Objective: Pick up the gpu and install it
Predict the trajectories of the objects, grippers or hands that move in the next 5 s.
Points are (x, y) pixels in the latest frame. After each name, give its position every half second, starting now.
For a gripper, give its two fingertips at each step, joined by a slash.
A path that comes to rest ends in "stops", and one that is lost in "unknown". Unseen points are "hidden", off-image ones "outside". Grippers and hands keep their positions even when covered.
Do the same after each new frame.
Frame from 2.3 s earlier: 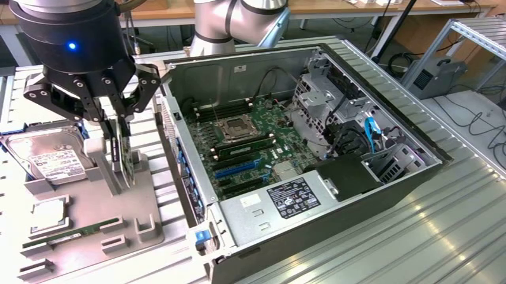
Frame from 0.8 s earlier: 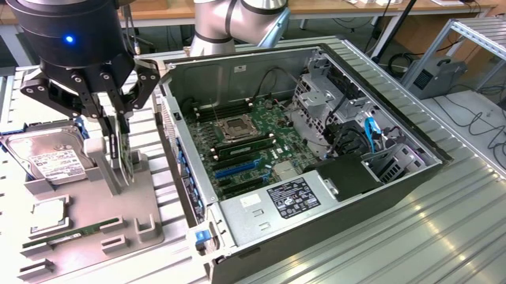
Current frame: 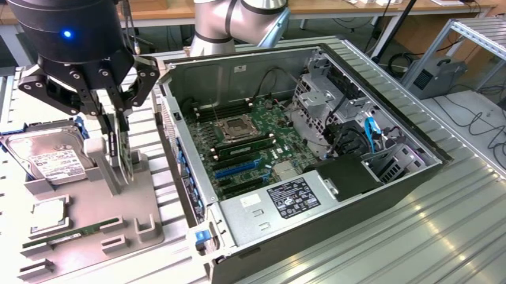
graphics card: (119, 144) (119, 144) (119, 142) (119, 141) (118, 140) (118, 139) (117, 137) (117, 136) stops
black two-finger gripper: (106, 133)/(125, 129) (105, 131)/(125, 129) (105, 131)/(124, 127) (104, 129)/(124, 126) (104, 128)/(124, 125) (104, 128)/(123, 125) (103, 126)/(123, 123) (103, 124)/(122, 122) stops

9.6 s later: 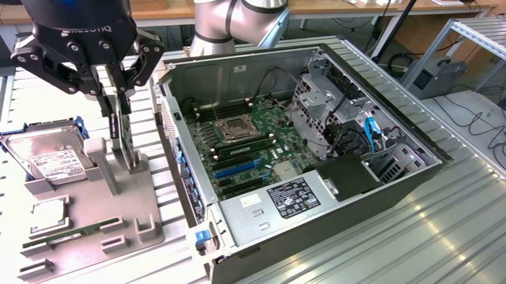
graphics card: (121, 125) (123, 125) (125, 124) (127, 124) (129, 123) (131, 123) (134, 122) (136, 122) (138, 121) (141, 120) (143, 120)
black two-finger gripper: (106, 115)/(126, 112) (108, 115)/(129, 112) (111, 114)/(131, 111) (113, 114)/(133, 111) (116, 114)/(136, 110) (118, 113)/(138, 110) (121, 113)/(140, 110) (123, 112)/(142, 109) (125, 112)/(144, 109) (128, 111)/(147, 108) (131, 111)/(150, 108)

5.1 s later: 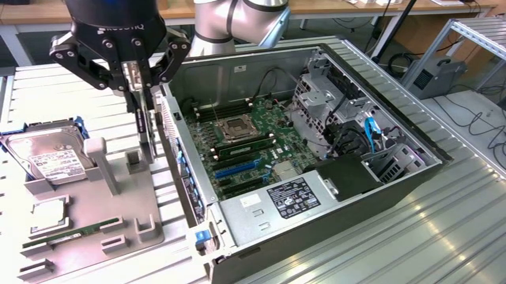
graphics card: (144, 120) (146, 119) (149, 119) (151, 118) (153, 118) (156, 118) (159, 118) (161, 117) (163, 117) (176, 116) (190, 114)
black two-finger gripper: (131, 111)/(150, 108) (134, 111)/(152, 108) (137, 110)/(155, 107) (139, 110)/(157, 106) (142, 109)/(160, 106) (144, 109)/(162, 106) (146, 108)/(164, 106) (148, 108)/(166, 105) (150, 108)/(168, 105) (164, 106)/(182, 103) (178, 104)/(195, 101)

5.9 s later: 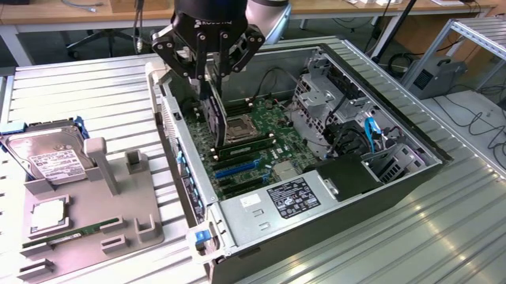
graphics card: (213, 112) (216, 112) (218, 111) (221, 111) (222, 111) (222, 111) stops
black two-finger gripper: (202, 99)/(218, 97) (205, 99)/(221, 97) (208, 99)/(223, 97) (210, 99)/(225, 97) (212, 99)/(227, 97) (212, 99)/(227, 98) (212, 100)/(227, 98) stops

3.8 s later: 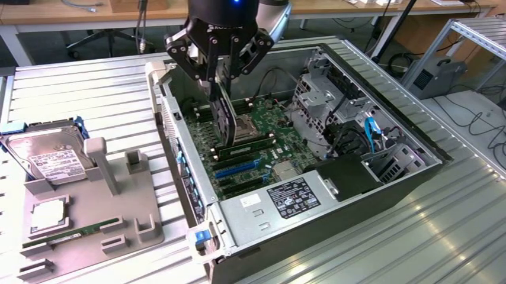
graphics card: (223, 112) (224, 113) (225, 113) (226, 114) (228, 115) (229, 115) (230, 116) (232, 116) (233, 117) stops
black two-finger gripper: (213, 100)/(228, 99) (214, 101)/(228, 99) (215, 102)/(229, 100) (216, 103)/(230, 101) (217, 104)/(231, 101) (219, 105)/(233, 102) (220, 105)/(234, 102) (222, 106)/(236, 103) (223, 106)/(237, 103) stops

